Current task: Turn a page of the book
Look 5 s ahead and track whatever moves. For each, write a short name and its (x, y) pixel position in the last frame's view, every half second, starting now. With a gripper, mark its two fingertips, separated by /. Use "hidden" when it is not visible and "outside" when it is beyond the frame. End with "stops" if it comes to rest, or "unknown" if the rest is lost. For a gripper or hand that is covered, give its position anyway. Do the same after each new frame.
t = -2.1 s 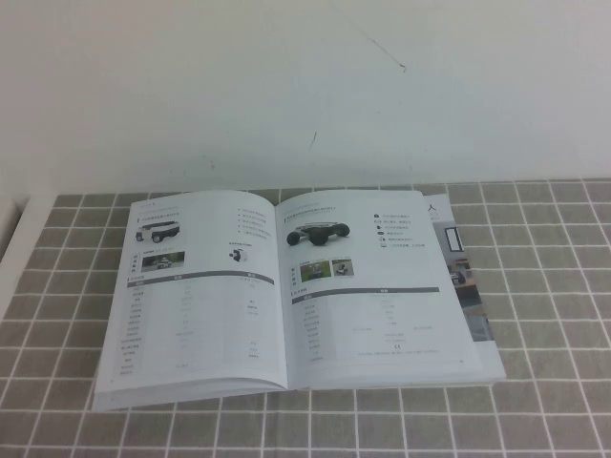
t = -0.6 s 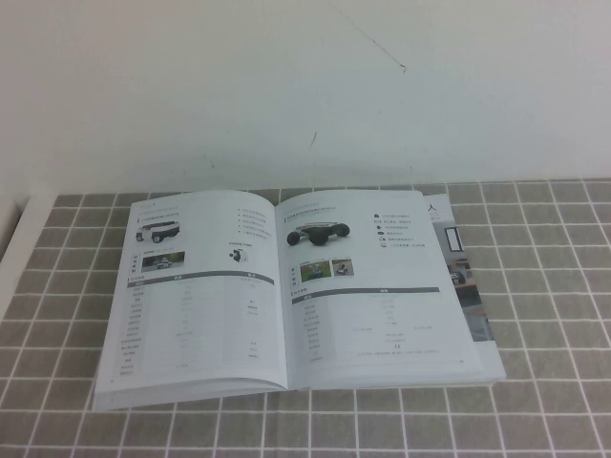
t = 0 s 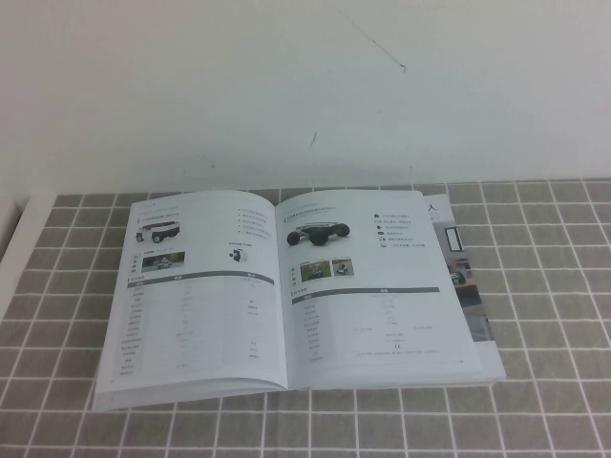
robot's left gripper: outside outside outside outside outside outside outside outside (90, 271)/(90, 271) (208, 271)/(208, 271) (228, 327)/(228, 327)
robot's right gripper: outside outside outside outside outside outside outside outside outside (511, 285)/(524, 282) (461, 275)/(478, 272)

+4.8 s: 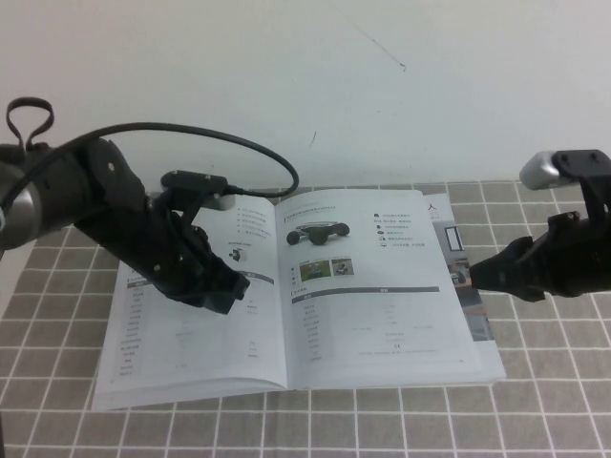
printed book page: (367, 285) (367, 284) (367, 284) (366, 281) (365, 279) (362, 266) (355, 254) (349, 252) (344, 251) (345, 252) (367, 284)
robot's left gripper: (227, 302)/(227, 302) (229, 338)/(229, 338) stops
robot's right gripper: (473, 277)/(488, 273) (449, 279)/(465, 276) (441, 306)/(457, 303) (438, 311)/(454, 309) (432, 306)/(448, 305) (428, 267)/(444, 265) (410, 246)/(423, 244) (392, 214)/(402, 214) (388, 206)/(397, 204) (390, 209)/(400, 206) (395, 186)/(415, 179)

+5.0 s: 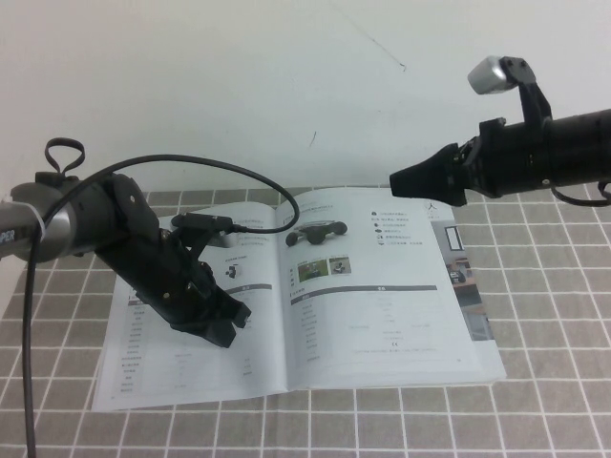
printed book page: (367, 284) (367, 284) (367, 284) (367, 284) (361, 278) (348, 263) (335, 248) (322, 239) (300, 236) (285, 235) (280, 237)
robot's left gripper: (230, 340)/(230, 340) (230, 340)/(230, 340) (231, 340)/(231, 340) (231, 340)/(231, 340) (231, 340)/(231, 340) (231, 340)/(231, 340) (231, 340)/(231, 340) (232, 339)/(232, 339) (232, 340)/(232, 340) (232, 307)/(232, 307) (213, 200)/(213, 200)
robot's right gripper: (395, 186)/(415, 179) (430, 254)/(454, 250) (421, 279)/(445, 279) (420, 274)/(445, 273) (410, 274)/(433, 274) (384, 239)/(402, 242) (366, 206)/(376, 212) (325, 211)/(333, 215) (294, 194)/(300, 193) (270, 192)/(275, 185) (270, 203)/(274, 195)

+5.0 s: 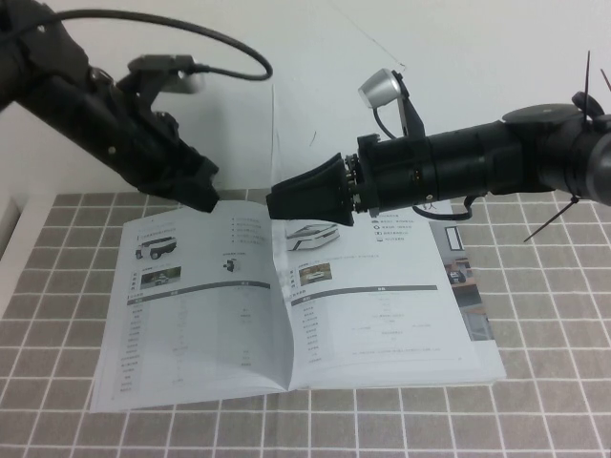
printed book page: (280, 237) (234, 239) (202, 269) (199, 296) (197, 299) stops
robot's left gripper: (213, 200)/(213, 200) (207, 131)/(207, 131) (219, 202)/(219, 202) (215, 284)/(215, 284) (218, 316)/(218, 316) (221, 225)/(221, 225) (135, 115)/(135, 115) (39, 348)/(39, 348) (4, 414)/(4, 414) (15, 404)/(15, 404) outside
robot's right gripper: (270, 203)/(274, 195) (216, 286)/(222, 276) (220, 317)/(226, 306) (322, 280)/(323, 280) (384, 317)/(385, 317) (390, 216)/(390, 215) (487, 72)/(488, 72) outside outside outside outside

